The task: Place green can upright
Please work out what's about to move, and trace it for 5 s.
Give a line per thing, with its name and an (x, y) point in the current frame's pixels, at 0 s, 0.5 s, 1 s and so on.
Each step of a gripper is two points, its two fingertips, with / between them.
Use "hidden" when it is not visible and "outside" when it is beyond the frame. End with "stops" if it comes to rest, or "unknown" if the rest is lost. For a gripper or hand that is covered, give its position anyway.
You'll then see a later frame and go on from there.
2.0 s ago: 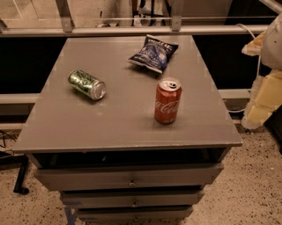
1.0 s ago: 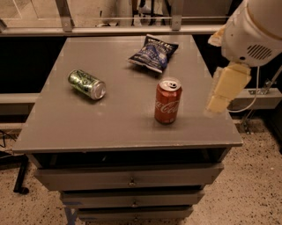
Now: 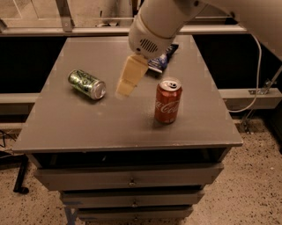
green soda can: (87, 84) (87, 84) (87, 84) (87, 84) (87, 84) (87, 84) (87, 84) (86, 83) (85, 78) (77, 71) (68, 65)
robot gripper: (120, 96)/(135, 29) (120, 94)/(137, 29) (104, 95)/(123, 32) (78, 94)/(98, 36) (65, 97)/(86, 43) (65, 98)/(87, 48) (64, 100)/(87, 54) (71, 96)/(86, 63) (73, 85)/(84, 69) (62, 77)/(75, 62) (52, 70)/(64, 53)

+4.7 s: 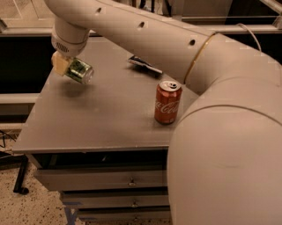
green soda can: (74, 69) (64, 63) (54, 57) (46, 53) (43, 55) (44, 66) (45, 76) (47, 79) (52, 69) (50, 62) (49, 54)
robot gripper: (59, 75)/(72, 59) (49, 68)/(61, 50) (39, 61)/(49, 41) (30, 56)/(40, 35) (26, 58)/(38, 37) (26, 69)/(41, 48) (27, 79)/(44, 59) (30, 83)/(48, 64) (34, 72)/(55, 54) (32, 63)/(54, 47) (30, 55)/(54, 39)

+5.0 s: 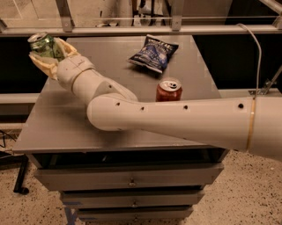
green soda can: (49, 54) (49, 61) (49, 68) (49, 75) (51, 82) (53, 87) (56, 88) (59, 89) (67, 91) (61, 90) (64, 91)
robot gripper: (30, 55)/(54, 39) (30, 61)/(54, 46) (30, 68)/(54, 52) (31, 74)/(54, 59) (32, 81)/(56, 65) (35, 86)/(58, 71) (37, 87)/(60, 72) (37, 90)/(67, 72) (33, 98)/(81, 71) (32, 104)/(93, 68) (41, 97)/(100, 60)

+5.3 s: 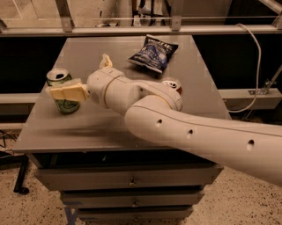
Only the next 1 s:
robot gripper: (46, 91)/(105, 54) (59, 77)/(117, 47) (92, 52)/(146, 31)

